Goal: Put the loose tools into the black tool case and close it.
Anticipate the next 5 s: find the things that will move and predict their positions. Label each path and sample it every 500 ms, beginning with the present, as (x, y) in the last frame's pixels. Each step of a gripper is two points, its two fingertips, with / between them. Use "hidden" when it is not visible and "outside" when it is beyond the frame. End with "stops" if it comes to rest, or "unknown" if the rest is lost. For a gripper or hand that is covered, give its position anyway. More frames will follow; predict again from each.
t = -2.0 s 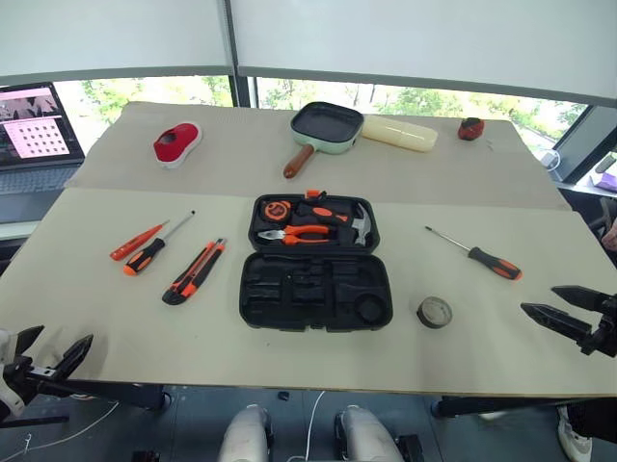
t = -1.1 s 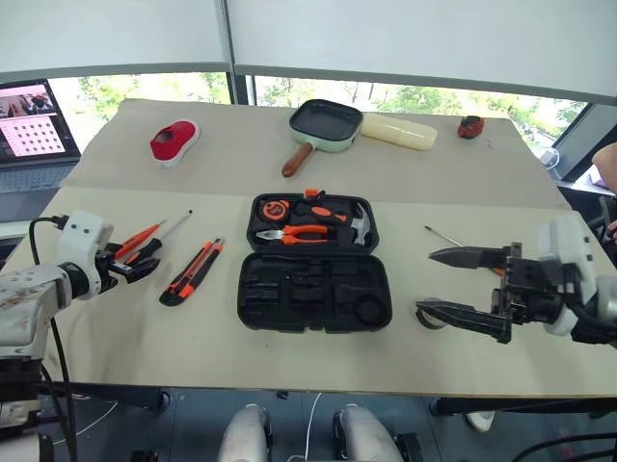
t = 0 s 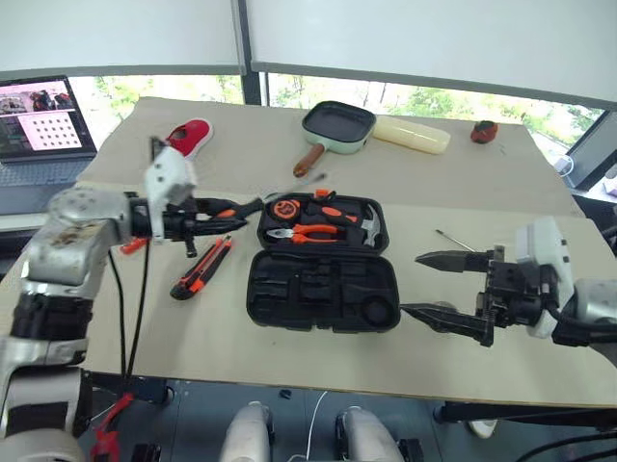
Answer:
black and orange flathead screwdriver: (262, 201) (287, 239) (298, 257) (301, 259) (301, 259) (298, 259) stops
black and orange Phillips screwdriver: (482, 257) (482, 257) (482, 257) (482, 257) (482, 257) (482, 257) (482, 257) (482, 257) (482, 257) (481, 254) (366, 233)
left gripper: (241, 205)/(248, 222) (272, 237)/(273, 252) (289, 254)/(286, 266) (298, 256)/(294, 267) (308, 255)/(305, 261) (311, 245)/(306, 270) (314, 232)/(308, 281) (321, 240)/(318, 288) (321, 236)/(319, 285) (321, 233)/(319, 281) (267, 258)/(264, 305)
right gripper: (415, 259)/(399, 307) (421, 261)/(403, 306) (424, 259)/(402, 303) (423, 261)/(400, 303) (422, 262)/(399, 305) (494, 273)/(461, 306) (583, 284)/(538, 306) (522, 248)/(491, 275) (501, 258)/(484, 282) (499, 260)/(492, 270) (396, 233)/(389, 251)

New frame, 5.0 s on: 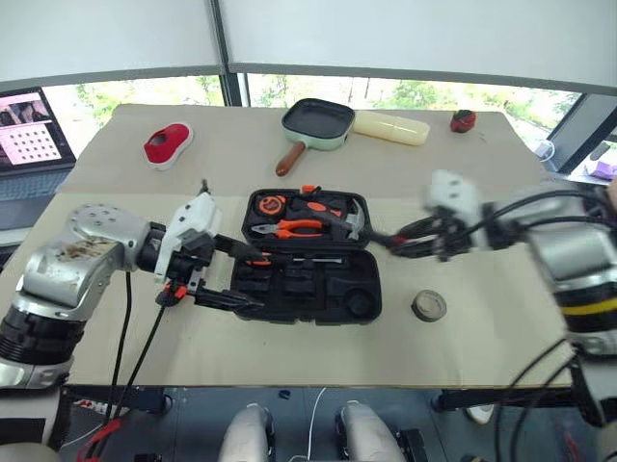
black and orange Phillips screwdriver: (366, 233) (335, 261) (339, 269) stops
left gripper: (267, 258)/(264, 305) (267, 252)/(265, 298) (265, 244)/(266, 290) (269, 240)/(270, 284) (268, 241)/(269, 285) (264, 240)/(267, 284) (134, 282)/(170, 303) (116, 273)/(155, 293) (118, 247)/(154, 266) (116, 227)/(149, 247) (125, 228)/(155, 246)
right gripper: (396, 233)/(389, 251) (354, 258)/(351, 272) (358, 262)/(358, 278) (342, 257)/(343, 278) (330, 265)/(328, 273) (323, 267)/(322, 273) (356, 249)/(347, 294) (358, 252)/(349, 297) (360, 257)/(350, 304) (363, 261)/(351, 308) (372, 262)/(357, 310)

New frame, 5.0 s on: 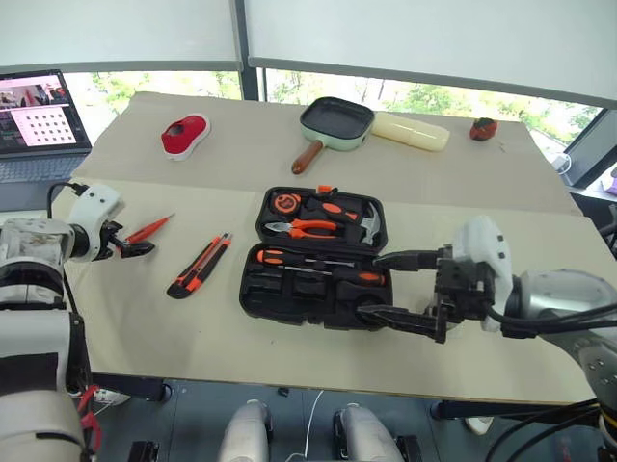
orange voltage tester: (142, 237) (148, 236) (215, 204) (248, 233) (281, 262) (293, 275) (290, 276) (289, 277) (288, 278) (283, 278) (278, 279)
left gripper: (125, 228)/(155, 246) (141, 239)/(151, 244) (204, 201)/(213, 213) (237, 228)/(240, 239) (270, 256)/(267, 266) (283, 262)/(275, 278) (289, 257)/(281, 273) (302, 262)/(298, 268) (288, 263)/(287, 272) (251, 249)/(257, 267) (214, 236)/(228, 262)
right gripper: (372, 262)/(357, 310) (380, 265)/(363, 315) (390, 279)/(374, 328) (395, 282)/(376, 329) (399, 284)/(379, 331) (400, 284)/(378, 330) (397, 285)/(375, 329) (395, 284)/(373, 328) (391, 281)/(369, 324) (382, 273)/(363, 315) (374, 265)/(356, 307)

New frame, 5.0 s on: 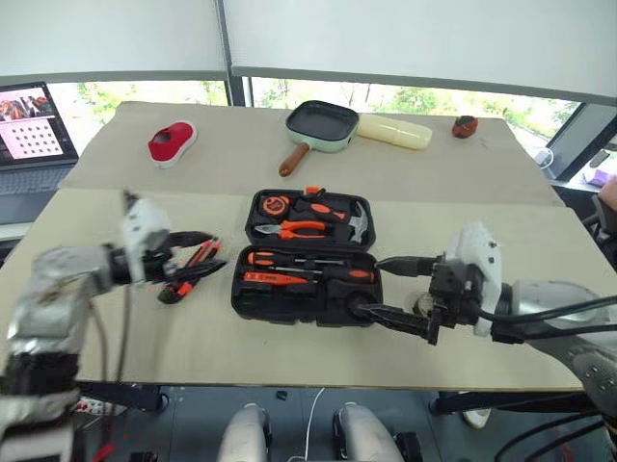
orange voltage tester: (278, 279) (292, 276) stops
orange and black utility knife: (200, 268) (200, 268) (200, 268) (220, 258) (256, 255) (287, 286) (298, 302) stops
left gripper: (214, 236)/(228, 262) (137, 281)/(170, 303) (187, 259)/(214, 280) (209, 257)/(225, 274) (246, 250)/(252, 273) (281, 274)/(277, 301) (296, 279)/(289, 313) (292, 286)/(287, 297) (290, 301)/(286, 310) (294, 284)/(289, 292) (301, 269)/(293, 283)
right gripper: (374, 265)/(356, 307) (348, 263)/(338, 308) (340, 268)/(330, 316) (352, 273)/(340, 320) (362, 278)/(348, 325) (371, 284)/(354, 329) (372, 283)/(354, 329) (370, 284)/(353, 329) (371, 285)/(353, 328) (377, 288)/(359, 330) (399, 291)/(377, 330)

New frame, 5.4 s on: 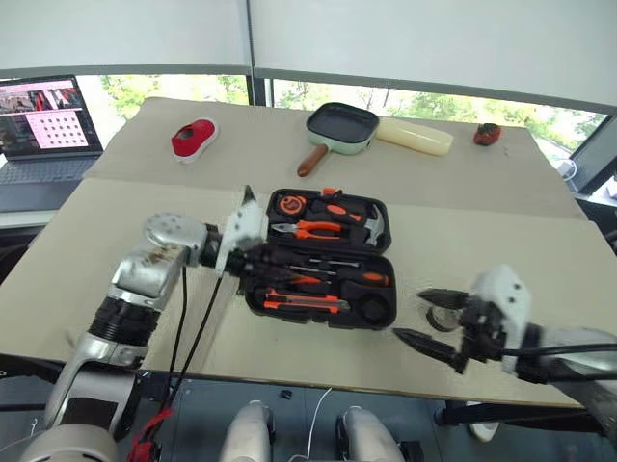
roll of black tape: (440, 312) (440, 312) (440, 312) (437, 305) (388, 300) (374, 292) (372, 290) (372, 292) (372, 303) (371, 310) (369, 311)
left gripper: (307, 258)/(297, 275) (314, 252)/(311, 291) (326, 280)/(312, 331) (326, 276)/(314, 325) (324, 278)/(313, 330) (322, 279)/(311, 330) (322, 278)/(312, 328) stops
right gripper: (416, 295)/(392, 330) (445, 306)/(417, 335) (444, 308)/(415, 334) (432, 302)/(416, 313) (383, 301)/(372, 311) (373, 290)/(355, 323) (370, 292)/(354, 334) (361, 283)/(349, 307) (362, 295)/(356, 309) (359, 283)/(352, 322) (367, 301)/(361, 329)

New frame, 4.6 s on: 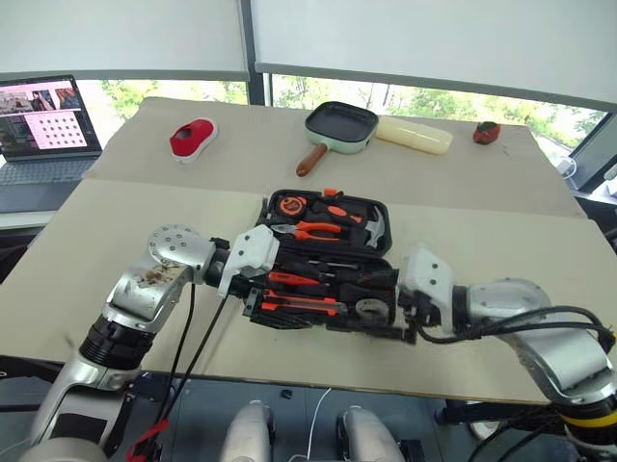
black and orange flathead screwdriver: (300, 261) (300, 261) (300, 261) (300, 261) (300, 261) (300, 261) (303, 277) (305, 296) stops
black and orange Phillips screwdriver: (344, 276) (344, 276) (344, 276) (344, 276) (344, 276) (344, 276) (349, 292) (352, 313) stops
orange voltage tester: (289, 279) (289, 279) (289, 279) (289, 279) (289, 279) (289, 279) (292, 297) (292, 319) stops
orange and black utility knife: (298, 302) (298, 302) (298, 302) (298, 302) (298, 302) (298, 302) (303, 322) (304, 347) stops
roll of black tape: (371, 311) (369, 311) (371, 307) (370, 308) (371, 309) (371, 310) (380, 328) (387, 351) stops
black tool case: (321, 262) (321, 262) (321, 262) (321, 262) (321, 262) (321, 262) (325, 277) (327, 296) stops
left gripper: (323, 276)/(313, 325) (322, 276)/(312, 325) (322, 276)/(311, 325) (305, 269)/(298, 311) (266, 252)/(266, 278) (228, 242)/(232, 248) (246, 271)/(246, 278) (250, 298)/(249, 305) (243, 265)/(248, 275) (266, 243)/(264, 250) (260, 244)/(258, 251)
right gripper: (358, 279)/(351, 324) (369, 306)/(364, 330) (367, 314)/(364, 323) (376, 308)/(372, 317) (400, 294)/(395, 301) (417, 283)/(414, 288) (408, 299)/(407, 306) (408, 320)/(407, 328) (419, 278)/(413, 288) (381, 251)/(380, 257) (385, 251)/(384, 257)

